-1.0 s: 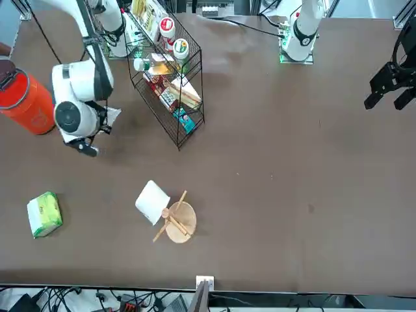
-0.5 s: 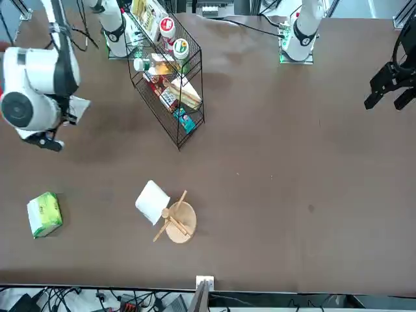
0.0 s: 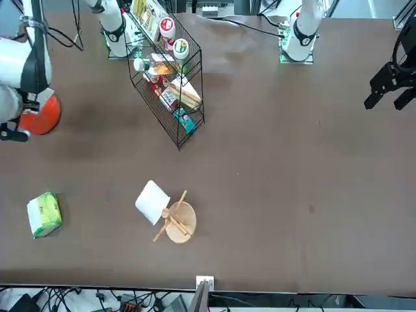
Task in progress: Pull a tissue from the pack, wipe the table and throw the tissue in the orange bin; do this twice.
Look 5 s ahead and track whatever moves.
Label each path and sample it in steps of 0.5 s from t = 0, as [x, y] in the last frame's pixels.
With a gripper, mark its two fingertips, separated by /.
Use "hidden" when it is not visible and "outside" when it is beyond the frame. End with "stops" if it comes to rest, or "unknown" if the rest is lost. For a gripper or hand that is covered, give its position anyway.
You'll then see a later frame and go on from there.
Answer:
left gripper: [38, 103]/[35, 99] [18, 94]/[16, 91] [12, 91]/[10, 87] [13, 92]/[11, 89] [14, 97]/[12, 86] [18, 104]/[10, 82] [18, 104]/[10, 82] [16, 106]/[7, 80] [25, 114]/[7, 89] [29, 111]/[3, 108] [39, 95]/[11, 95]

